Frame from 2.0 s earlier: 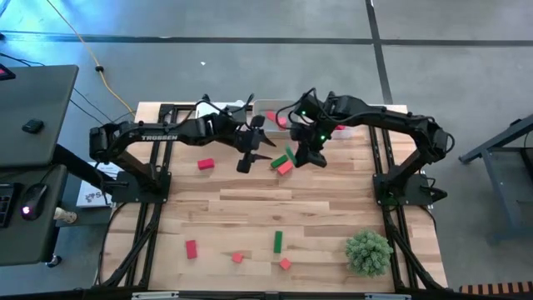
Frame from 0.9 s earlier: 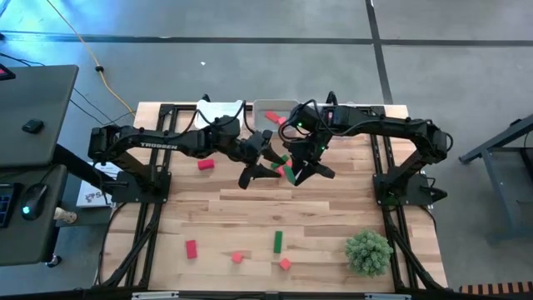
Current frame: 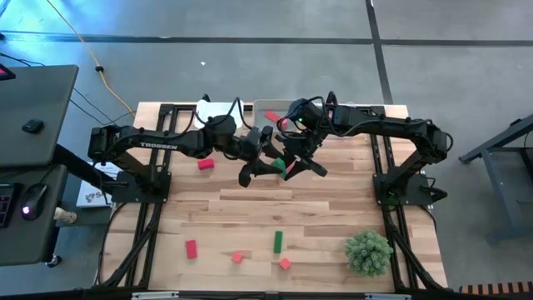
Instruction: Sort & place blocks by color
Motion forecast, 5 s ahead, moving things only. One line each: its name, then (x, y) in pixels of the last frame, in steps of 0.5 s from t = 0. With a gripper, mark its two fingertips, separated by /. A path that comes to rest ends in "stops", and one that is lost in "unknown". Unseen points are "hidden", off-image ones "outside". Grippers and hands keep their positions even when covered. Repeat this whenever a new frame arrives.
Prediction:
green rectangular block: (281, 169) (281, 169) (278, 161) (275, 153) (263, 136) hidden hidden hidden (213, 115) stops
robot's left gripper: (288, 161)/(284, 172) (286, 167)/(284, 169) (285, 164)/(284, 166) (281, 153)/(281, 154) (269, 135)/(268, 137) (244, 110)/(245, 112) (230, 100)/(230, 102) (228, 112)/(228, 114) (226, 114)/(227, 117) (223, 112)/(226, 117) (223, 106)/(227, 112)
robot's right gripper: (284, 179)/(281, 176) (285, 180)/(281, 176) (282, 175)/(276, 167) (279, 159)/(277, 148) (278, 137)/(281, 127) (279, 132)/(284, 123) (280, 128)/(286, 119) (280, 126)/(287, 118) (280, 126)/(286, 118) (280, 127)/(286, 119) (278, 135)/(283, 125)

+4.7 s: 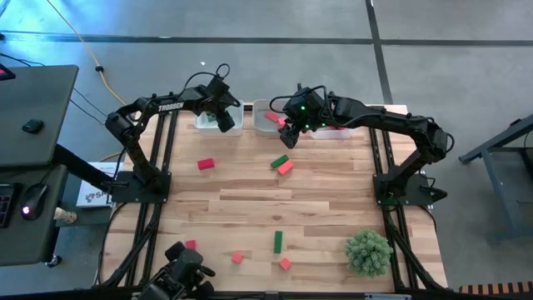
coral rectangular block: (285, 167) (285, 167) (285, 167) (285, 167) (285, 167) (285, 167) (285, 167) (283, 160) (277, 140) (272, 121) (273, 110)
robot's left gripper: (223, 111)/(226, 116) (224, 106)/(228, 112) (232, 115)/(236, 121) (231, 115)/(235, 121) (226, 127)/(231, 133) (227, 128)/(232, 134) (227, 128)/(232, 134) (226, 125)/(230, 132) (220, 114)/(224, 122) (218, 96)/(222, 104) (216, 92)/(220, 99)
robot's right gripper: (279, 131)/(285, 122) (278, 136)/(282, 126) (285, 144)/(286, 133) (285, 155)/(282, 144) (286, 164)/(282, 154) (288, 170)/(283, 161) (289, 172)/(283, 163) (287, 171)/(285, 167) (279, 165)/(278, 160) (266, 129)/(267, 124) (279, 107)/(281, 103)

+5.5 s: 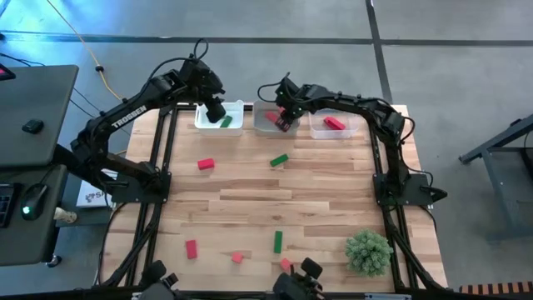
coral rectangular block: (282, 112) (282, 113) (279, 123) (279, 123) (279, 123) (279, 123) (279, 123) (279, 123) (279, 123) (279, 123) hidden
robot's left gripper: (219, 93)/(223, 100) (220, 95)/(224, 102) (220, 95)/(224, 102) (214, 105)/(218, 112) (217, 136)/(220, 143) (210, 164)/(215, 170) (204, 179)/(211, 184) (195, 199)/(203, 202) (186, 214)/(192, 220) (181, 223)/(179, 233) (187, 230)/(180, 237)
robot's right gripper: (285, 116)/(288, 113) (287, 118)/(290, 114) (285, 120)/(290, 114) (280, 115)/(286, 109) (276, 108)/(281, 101) (278, 110)/(283, 102) (280, 111)/(284, 103) (279, 113)/(283, 105) (276, 117)/(280, 109) (267, 133)/(272, 125) (260, 151)/(266, 143)

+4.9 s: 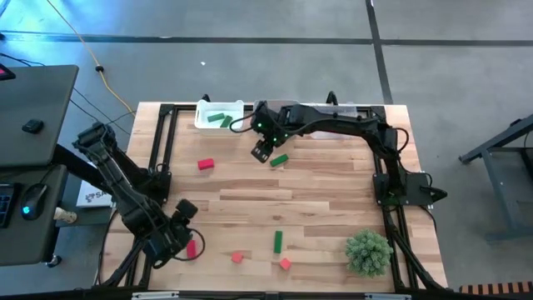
crimson rectangular block: (191, 249) (191, 249) (191, 249) hidden hidden hidden hidden hidden (226, 203) (231, 173) (237, 149)
robot's left gripper: (186, 229)/(180, 237) (192, 238)/(184, 242) (194, 245)/(185, 248) (192, 246)/(183, 249) (195, 244)/(186, 247) (196, 243)/(187, 245) (195, 243)/(189, 245) (210, 226)/(205, 230) (224, 196)/(221, 201) (227, 163)/(225, 169) (231, 145)/(231, 151)
robot's right gripper: (261, 148)/(267, 141) (259, 153)/(266, 146) (258, 156)/(265, 149) (258, 159)/(264, 151) (258, 160)/(264, 152) (258, 160)/(264, 153) (258, 160)/(264, 152) (258, 160)/(264, 152) (257, 152)/(263, 145) (250, 146)/(256, 140) (242, 140)/(248, 135)

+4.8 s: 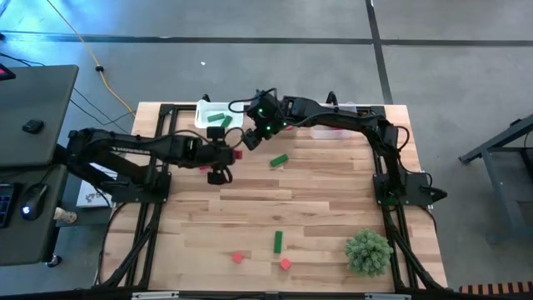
crimson rectangular block: (235, 155) (239, 143) (242, 136) (245, 134) (248, 134) hidden hidden (321, 116) (325, 122) stops
robot's left gripper: (231, 150)/(231, 156) (235, 140)/(236, 146) (239, 133)/(241, 139) (238, 130)/(241, 138) (236, 125)/(240, 137) (231, 117)/(236, 128) (229, 113)/(234, 123) (226, 110)/(232, 120) (227, 110)/(232, 120) (231, 116)/(237, 125) (233, 119)/(240, 127)
robot's right gripper: (244, 141)/(251, 136) (240, 139)/(246, 134) (241, 137)/(245, 134) (243, 133)/(244, 132) (262, 135)/(263, 134) (291, 126)/(292, 124) (316, 113)/(317, 111) (327, 112)/(329, 111) (320, 120)/(322, 120) (324, 121)/(326, 121) (322, 119)/(327, 118)

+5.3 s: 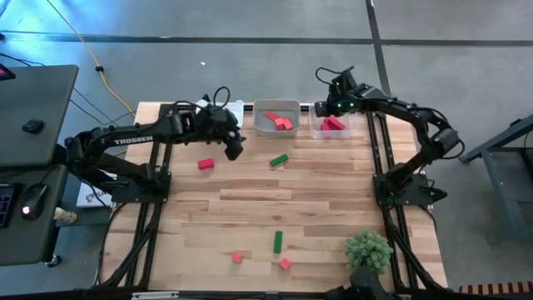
green rectangular block: (279, 160) (279, 160) (279, 160) (279, 160) (279, 160) (279, 160) (279, 160) (280, 161) (272, 148) (250, 125) (228, 102)
robot's left gripper: (240, 129)/(245, 138) (245, 135)/(250, 145) (259, 120)/(265, 131) (276, 135)/(281, 146) (277, 147)/(282, 158) (276, 153)/(280, 164) (276, 156)/(279, 164) (276, 160)/(277, 163) (269, 146)/(271, 149) (245, 110)/(247, 113) (223, 103)/(225, 106)
robot's right gripper: (319, 113)/(324, 113) (309, 117)/(314, 116) stops

